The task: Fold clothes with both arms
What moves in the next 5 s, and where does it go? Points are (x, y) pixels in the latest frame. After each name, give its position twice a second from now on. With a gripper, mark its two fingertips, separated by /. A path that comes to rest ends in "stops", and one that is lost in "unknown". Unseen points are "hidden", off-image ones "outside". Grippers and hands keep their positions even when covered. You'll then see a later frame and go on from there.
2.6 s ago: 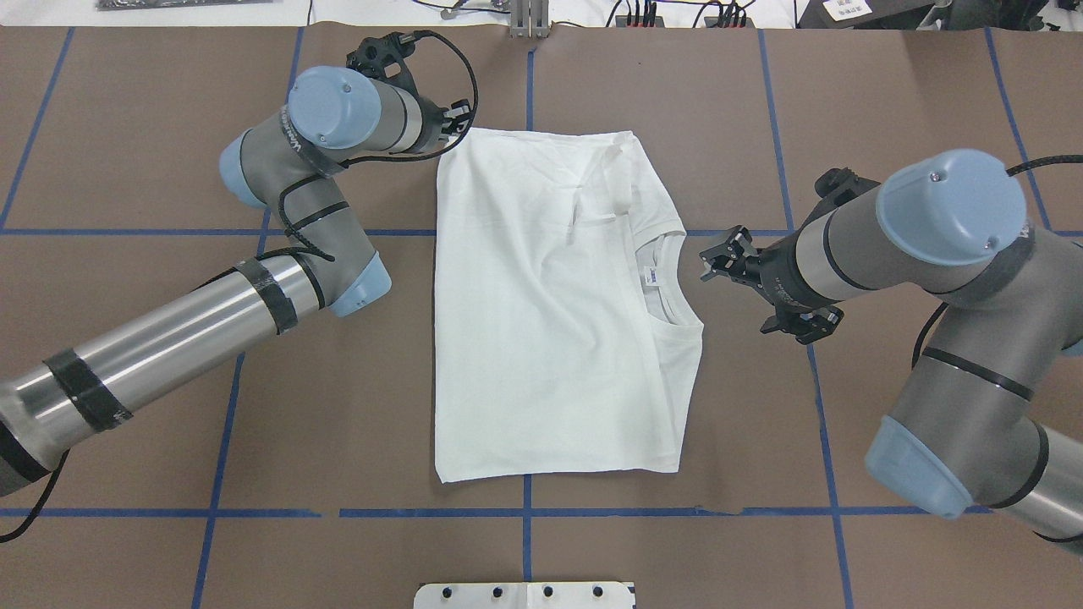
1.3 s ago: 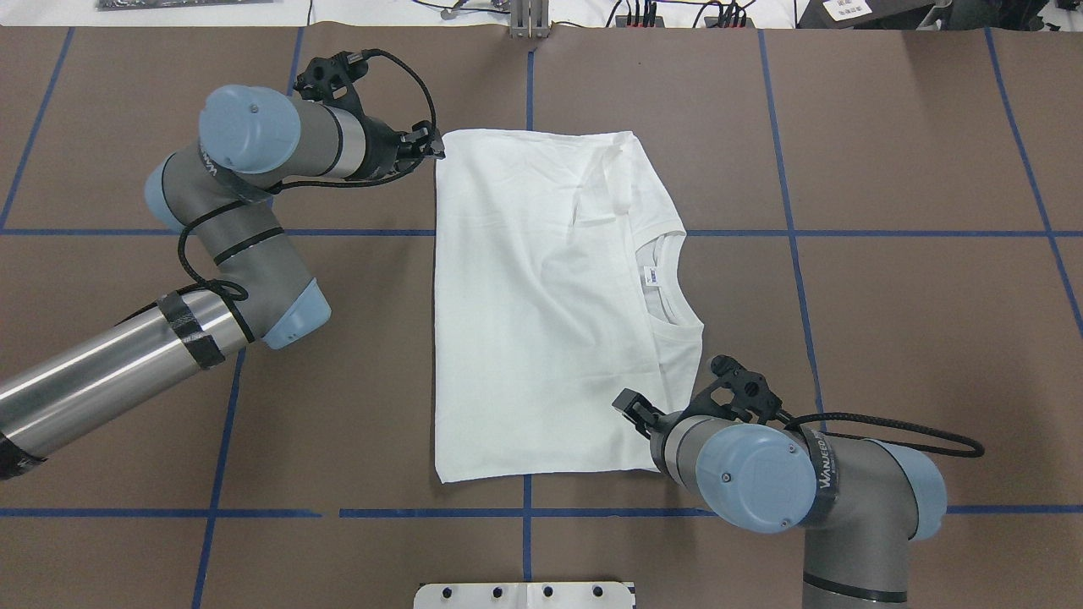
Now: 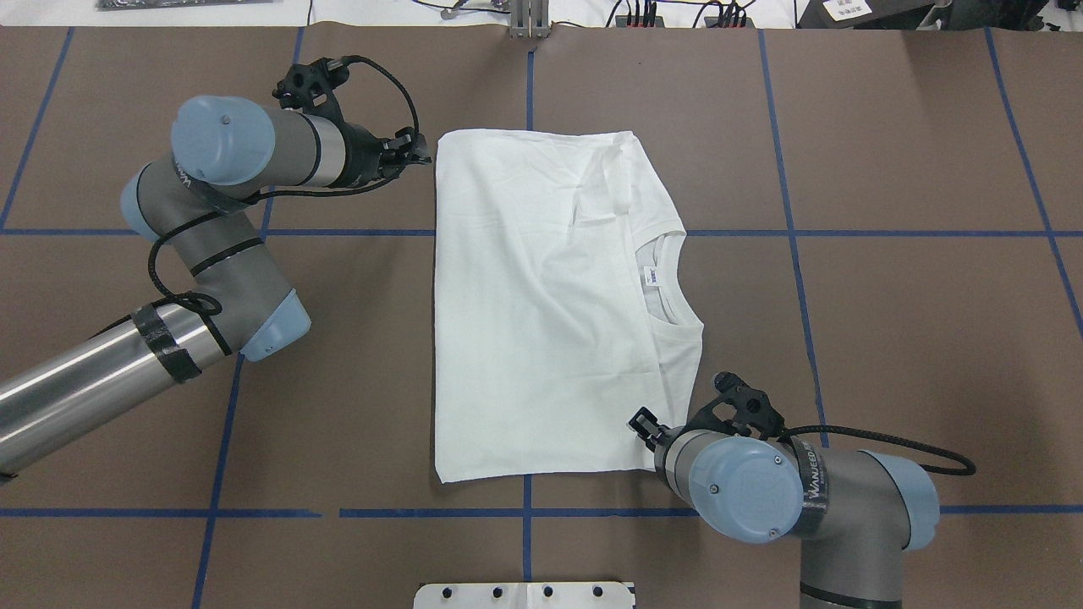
white T-shirt: (562, 304) (562, 304) (563, 306) (564, 309) (565, 316) (567, 322) (567, 325) (568, 328) (569, 330) (572, 340) (570, 377)
robot's left gripper: (398, 170)/(428, 157) (393, 172)/(423, 160) (393, 172)/(423, 160) (395, 187)/(424, 172) (428, 328)/(457, 308) (426, 433)/(458, 412) (419, 470)/(451, 448) (425, 493)/(456, 472) (441, 489)/(448, 484) (458, 498)/(459, 498) (473, 533)/(474, 533)
robot's right gripper: (645, 430)/(682, 465) (649, 437)/(676, 462) (658, 447)/(661, 450) (663, 451)/(667, 454) (665, 460)/(668, 463) (663, 467)/(667, 470) (660, 477)/(663, 481) (657, 480)/(661, 484) (656, 480)/(660, 484) (660, 483)/(664, 487) (661, 523)/(665, 527)

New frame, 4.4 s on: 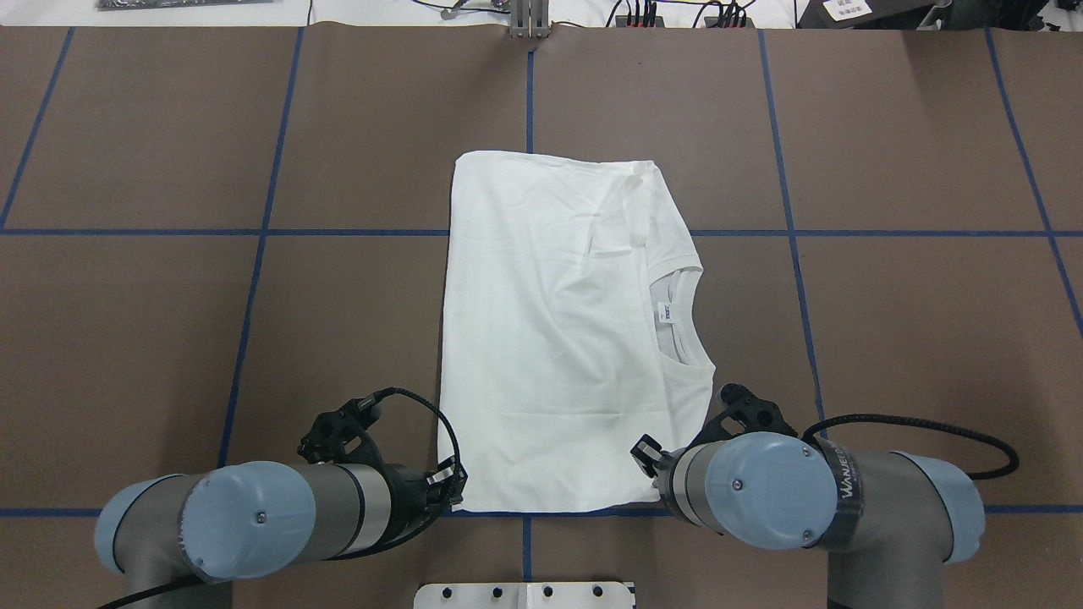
white T-shirt: (572, 335) (571, 372) (565, 359) (567, 329) (568, 307) (566, 298) stops
robot's left gripper: (455, 494)/(456, 494) (472, 530)/(473, 529) (464, 504)/(465, 504) (455, 382)/(456, 381) (453, 277)/(453, 277) (449, 226)/(451, 225) (398, 172)/(438, 149) (348, 175)/(404, 163) (202, 189)/(256, 201) (26, 207)/(79, 232) outside
robot's right gripper: (660, 481)/(663, 485) (659, 519)/(663, 522) (674, 482)/(678, 486) (679, 364)/(683, 368) (661, 274)/(665, 277) (647, 221)/(651, 223) (663, 158)/(699, 178) (752, 139)/(812, 156) (937, 159)/(1000, 159) outside outside

